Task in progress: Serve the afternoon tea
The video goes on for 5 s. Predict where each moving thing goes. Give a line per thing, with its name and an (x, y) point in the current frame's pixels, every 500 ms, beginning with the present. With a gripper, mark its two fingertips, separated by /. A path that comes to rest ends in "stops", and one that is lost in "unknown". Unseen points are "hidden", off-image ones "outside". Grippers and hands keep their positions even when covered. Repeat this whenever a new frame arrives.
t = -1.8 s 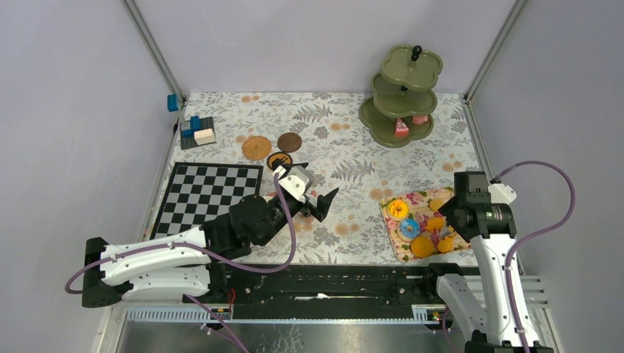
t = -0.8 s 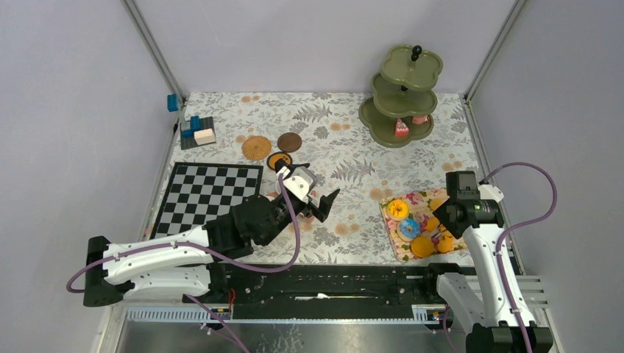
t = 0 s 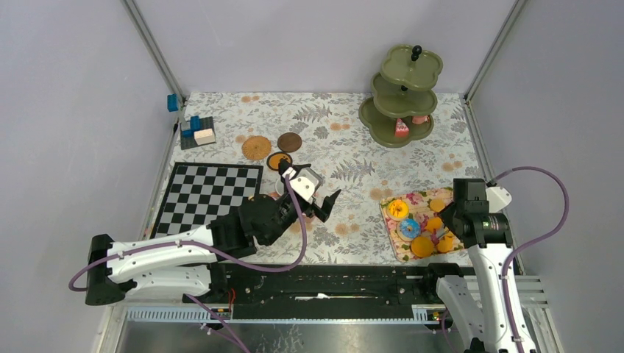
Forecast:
purple cake slice: hidden hidden hidden (429, 171) (396, 147) (387, 135) stops
serving tongs: (451, 221) (452, 222) (450, 215) (428, 190) (401, 164) (392, 151) (394, 147) (396, 146) (400, 155) (405, 176) (408, 203)
robot's right gripper: (446, 216)/(455, 225) (446, 217)/(454, 225) (446, 218)/(455, 226) (428, 188)/(437, 193) (396, 169)/(404, 173) (389, 153)/(396, 157) (393, 152)/(402, 157) (391, 150)/(405, 158) (396, 150)/(411, 157) (412, 183)/(426, 191) (412, 215)/(427, 224)

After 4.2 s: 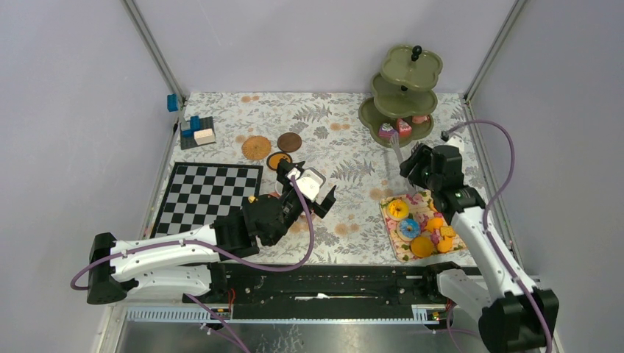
yellow donut: (398, 209) (398, 209) (398, 209) (399, 208) (401, 208) (397, 198) (387, 172) (369, 135) (370, 118) (373, 117) (377, 116)
serving tongs: (404, 162) (406, 189) (409, 215) (410, 226) (411, 225) (408, 213) (398, 184) (376, 151) (373, 137) stops
robot's right gripper: (402, 165)/(417, 172) (419, 200)/(433, 209) (408, 223)/(424, 230) (405, 222)/(421, 228) (407, 222)/(420, 226) (412, 214)/(423, 219) (397, 185)/(407, 189) (370, 152)/(379, 156) (372, 137)/(380, 141) stops

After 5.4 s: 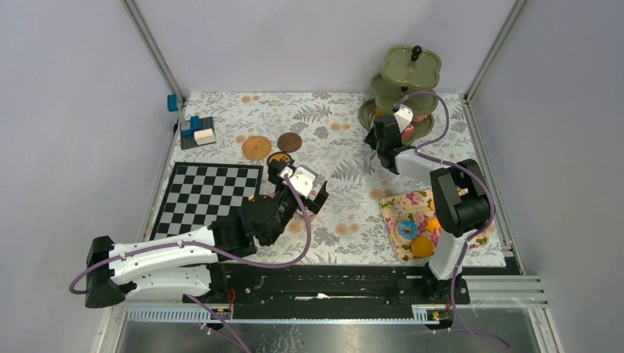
blue donut: (407, 230) (407, 230) (407, 230) (407, 230) (407, 230) (406, 229) (405, 229) (407, 226) (411, 215) (416, 164) (427, 122)
serving tongs: (373, 134) (373, 132) (375, 140) (397, 186) (419, 231) (416, 238) (414, 240) (416, 237) (420, 230) (422, 185) (428, 143)
robot's left gripper: (296, 161)/(326, 180) (296, 161)/(326, 181) (296, 163)/(326, 182) (297, 164)/(327, 183) (298, 164)/(328, 184) (302, 165)/(330, 186) (302, 166)/(331, 186) (303, 166)/(331, 186) (308, 161)/(338, 182) (309, 159)/(339, 180) (303, 162)/(333, 182)
robot's right gripper: (372, 134)/(383, 139) (369, 135)/(383, 141) (372, 140)/(388, 145) (396, 185)/(413, 190) (418, 230)/(437, 238) (413, 235)/(433, 241) (411, 236)/(428, 240) (415, 236)/(429, 239) (419, 229)/(431, 233) (417, 188)/(429, 192) (425, 139)/(437, 144)

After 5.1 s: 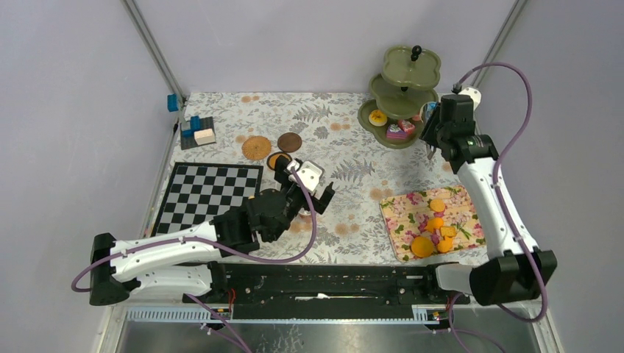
purple cake slice: (396, 133) (403, 133) (408, 132) stops
blue donut: (430, 111) (432, 96) (424, 93) stops
large orange tart: (422, 247) (422, 247) (422, 247) (422, 247) (422, 247) (422, 246) (420, 245) (420, 245) (420, 244) (418, 232) (412, 206)
serving tongs: (430, 132) (432, 114) (427, 108) (428, 116) (433, 164) (426, 227) (428, 243) (427, 245) (426, 245) (427, 239) (424, 221)
robot's right gripper: (427, 131)/(438, 135) (430, 112)/(440, 116) (420, 108)/(436, 113) (420, 109)/(438, 115) (432, 164)/(453, 171) (421, 231)/(441, 240) (424, 239)/(444, 249) (424, 241)/(442, 250) (426, 242)/(439, 249) (427, 237)/(437, 243) (422, 218)/(432, 224)

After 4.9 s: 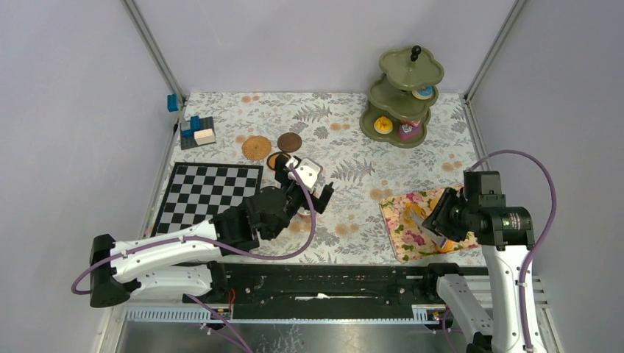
large orange tart: (414, 215) (399, 152) (394, 98) (398, 94) (392, 90) stops
serving tongs: (426, 228) (412, 171) (404, 120) (399, 109) (394, 109) (398, 116) (410, 150) (431, 201) (434, 212) stops
robot's right gripper: (424, 223)/(433, 229) (411, 168)/(419, 173) (403, 118)/(410, 124) (399, 107)/(406, 114) (394, 108)/(404, 117) (399, 115)/(410, 124) (409, 148)/(424, 154) (431, 198)/(446, 208) (432, 219)/(446, 231) (429, 208)/(441, 218) (429, 209)/(439, 218)

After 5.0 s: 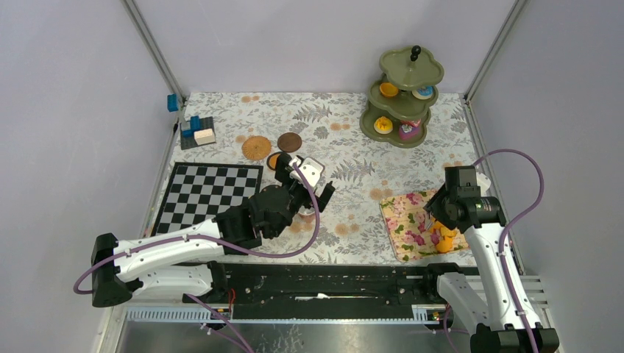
small round orange biscuit: hidden hidden (447, 183) (449, 135) (445, 89) (436, 62) (431, 66) stops
serving tongs: (434, 214) (437, 216) (443, 207) (447, 163) (443, 117) (435, 90) (429, 88) (434, 101) (447, 152) (438, 210) (437, 223)
robot's right gripper: (429, 209)/(439, 218) (431, 210)/(439, 217) (442, 202)/(450, 209) (445, 163)/(454, 169) (442, 110)/(451, 115) (433, 84)/(442, 88) (426, 83)/(440, 90) (433, 87)/(448, 94) (442, 162)/(457, 169) (436, 207)/(448, 217) (434, 225)/(448, 235)

